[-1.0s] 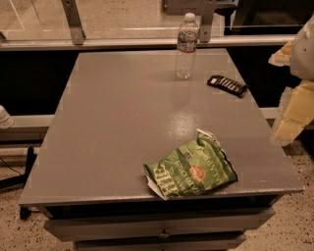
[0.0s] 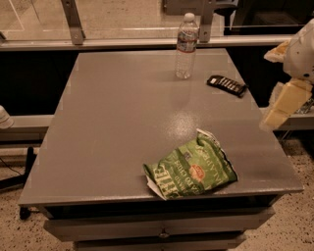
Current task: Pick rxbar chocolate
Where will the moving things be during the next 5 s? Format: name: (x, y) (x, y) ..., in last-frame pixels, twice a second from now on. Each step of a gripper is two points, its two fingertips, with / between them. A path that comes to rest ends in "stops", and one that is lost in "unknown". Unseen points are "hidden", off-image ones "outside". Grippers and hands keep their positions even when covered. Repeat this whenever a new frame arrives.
black rxbar chocolate bar: (227, 86) (227, 86) (227, 86) (227, 86) (227, 86) (227, 86) (227, 86) (226, 86) (224, 87) (221, 84) (216, 74)
robot gripper: (264, 127)/(266, 57) (253, 113)/(258, 65) (242, 100)/(249, 73) (232, 91)/(243, 79) (228, 94)/(239, 81) (223, 97)/(236, 83) (221, 98)/(235, 84) (222, 96)/(233, 84) (224, 93)/(229, 85) (221, 90)/(226, 82) (218, 79)/(223, 71)

